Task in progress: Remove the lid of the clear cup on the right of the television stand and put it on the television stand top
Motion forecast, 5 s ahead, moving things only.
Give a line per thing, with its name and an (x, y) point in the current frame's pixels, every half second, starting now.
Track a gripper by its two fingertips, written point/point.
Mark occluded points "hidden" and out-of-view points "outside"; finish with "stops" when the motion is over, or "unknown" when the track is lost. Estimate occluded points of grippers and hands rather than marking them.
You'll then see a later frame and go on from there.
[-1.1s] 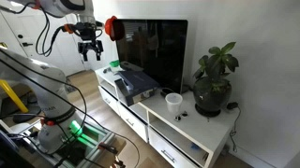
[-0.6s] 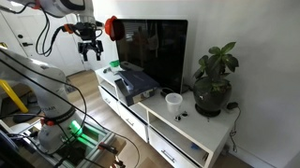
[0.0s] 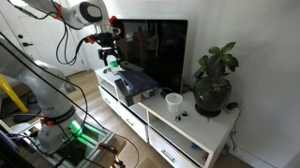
gripper: (120, 64)/(108, 66) (135, 75)/(124, 76) (135, 73)/(123, 74) (148, 81)/(138, 82) (162, 92)/(151, 94) (162, 92)/(151, 94) (165, 94)/(154, 95) (168, 97)/(157, 97) (169, 97)/(160, 97) (168, 97)/(165, 97) (168, 97)/(168, 97)

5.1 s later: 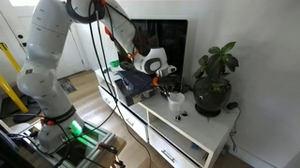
round translucent white lid: (176, 98) (178, 96) (177, 97) (169, 94) (160, 90) (145, 95) (151, 101) (156, 107) stops
gripper: (169, 96)/(168, 96) (170, 95)/(170, 95) (170, 96)/(169, 96) (169, 94)/(169, 94) (154, 88)/(153, 88) (138, 92)/(138, 92) (146, 102)/(146, 102) (150, 106)/(149, 106) (152, 108)/(149, 108) (158, 96)/(148, 97) (164, 82)/(152, 82)

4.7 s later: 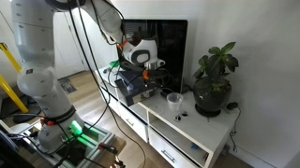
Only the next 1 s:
gripper: (161, 89)/(149, 89) (163, 81)/(152, 79) (162, 81)/(152, 78)

